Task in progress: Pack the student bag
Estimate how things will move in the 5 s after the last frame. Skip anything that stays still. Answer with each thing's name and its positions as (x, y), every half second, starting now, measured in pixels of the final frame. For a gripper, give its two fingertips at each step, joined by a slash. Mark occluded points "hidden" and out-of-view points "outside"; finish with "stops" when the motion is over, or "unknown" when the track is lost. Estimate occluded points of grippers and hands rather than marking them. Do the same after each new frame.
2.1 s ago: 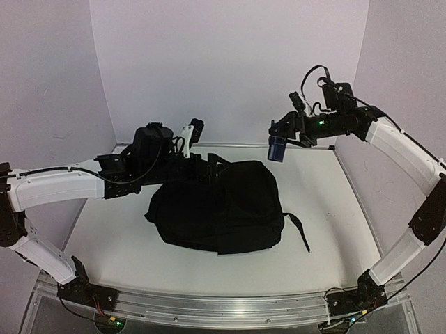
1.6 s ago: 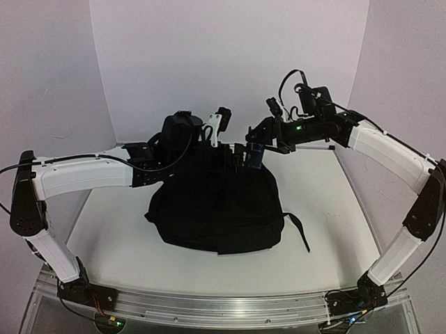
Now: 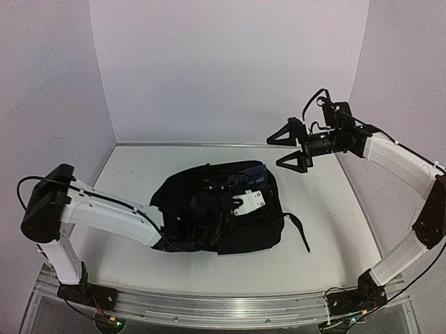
navy blue wallet: (252, 177) (259, 183) (262, 180) (262, 169) (260, 150) (259, 143) (244, 156) (230, 166) (205, 170) (183, 174) (188, 186)
left gripper: (247, 175)/(249, 181) (252, 185)/(255, 190) (252, 185)/(257, 190) (248, 180)/(257, 186) (230, 168)/(234, 179) (209, 150)/(197, 165) (221, 161)/(220, 167) (218, 164)/(218, 166) (194, 169)/(194, 172) (172, 175)/(172, 178) (176, 187)/(176, 190)
right gripper: (267, 141)/(276, 164) (268, 158)/(280, 176) (270, 167)/(278, 179) (272, 169)/(273, 173) (270, 150)/(271, 155) (268, 144)/(268, 147) (255, 156)/(255, 159) (244, 161)/(248, 165) (233, 166)/(241, 172) (223, 179)/(229, 186) (226, 181)/(231, 184)

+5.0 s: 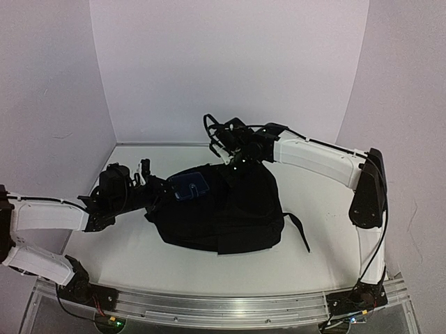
navy blue wallet: (188, 186) (206, 184) (226, 181) hidden hidden hidden hidden hidden hidden hidden hidden
left gripper: (176, 187)/(176, 190) (194, 185)/(194, 187) (216, 181)/(216, 184) (225, 181)/(225, 185) (225, 181)/(223, 189) (205, 180)/(197, 197) (202, 185)/(195, 199) (216, 190)/(211, 200) (222, 182)/(218, 190) (213, 178)/(210, 184) (210, 170)/(204, 179)
right gripper: (226, 181)/(231, 184) (225, 177)/(228, 180) (223, 173)/(226, 176) (224, 172)/(228, 175) (227, 172)/(231, 174) (230, 177)/(235, 181) (228, 184)/(235, 189) (236, 168)/(245, 175) (246, 166)/(256, 172) (250, 174)/(260, 180) (245, 168)/(259, 173)

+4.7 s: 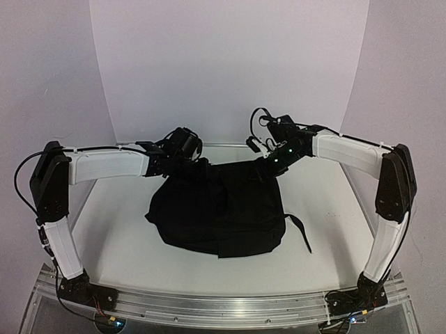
left gripper: (208, 177)/(206, 182) (211, 166)/(203, 177) (212, 173)/(207, 182) (224, 188)/(219, 197) (228, 196)/(224, 202) (217, 200)/(214, 206) (216, 187)/(210, 197) (230, 202)/(225, 208) (237, 202)/(233, 207) (224, 201)/(220, 206) (216, 195)/(214, 199)
right gripper: (254, 175)/(262, 181) (240, 164)/(257, 168) (238, 175)/(249, 179) (238, 189)/(243, 193) (238, 193)/(242, 195) (237, 193)/(241, 196) (236, 193)/(240, 196) (238, 193)/(242, 196) (242, 193)/(246, 196) (240, 194)/(244, 197) (226, 196)/(233, 199)

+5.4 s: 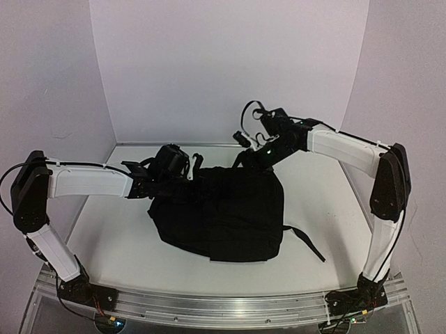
left gripper: (210, 193)/(208, 198) (210, 193)/(207, 198) (209, 193)/(207, 198) (207, 179)/(201, 185) (206, 158)/(193, 166) (214, 160)/(202, 169) (220, 170)/(213, 177) (220, 174)/(217, 178) (224, 175)/(221, 178) (226, 175)/(222, 179) (222, 174)/(218, 178)
right gripper: (232, 168)/(246, 173) (230, 168)/(241, 172) (227, 168)/(237, 171) (226, 171)/(233, 173) (224, 176)/(229, 178) (224, 180)/(228, 182) (224, 183)/(228, 185) (224, 184)/(227, 186) (223, 185)/(226, 187) (222, 188)/(227, 190) (223, 196)/(231, 198)

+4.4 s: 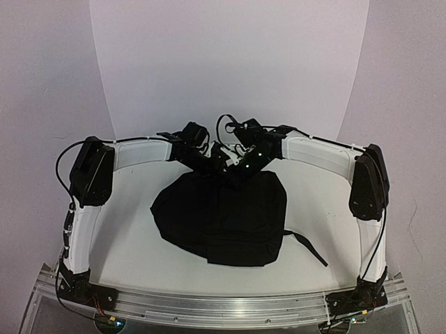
black backpack: (222, 216) (221, 215) (220, 215) (219, 214) (218, 212) (216, 211) (222, 202) (221, 202) (221, 203) (224, 201) (229, 198)
left gripper: (227, 175)/(223, 179) (223, 175)/(219, 178) (219, 174)/(216, 177) (215, 173)/(212, 177) (212, 173)/(209, 177) (208, 173)/(205, 177) (197, 177)/(190, 186) (189, 172)/(178, 183) (183, 182)/(172, 192) (188, 192)/(179, 200) (198, 191)/(189, 200)
right gripper: (222, 186)/(226, 188) (223, 193)/(230, 196) (223, 201)/(234, 203) (224, 209)/(238, 211) (227, 219)/(247, 221) (233, 226)/(253, 229) (255, 190)/(266, 195) (264, 178)/(271, 182) (267, 194)/(276, 196) (264, 196)/(274, 198) (263, 177)/(269, 183)

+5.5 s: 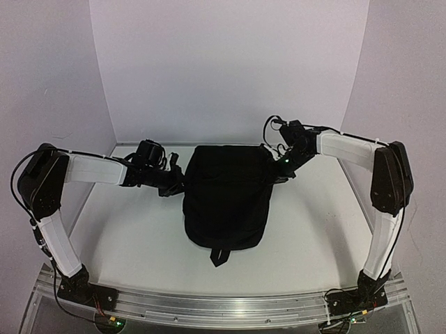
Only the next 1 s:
left gripper: (193, 183)/(185, 191) (193, 180)/(176, 193) (166, 179)/(143, 189)
right gripper: (263, 178)/(270, 183) (270, 164)/(275, 167) (303, 177)/(308, 179)

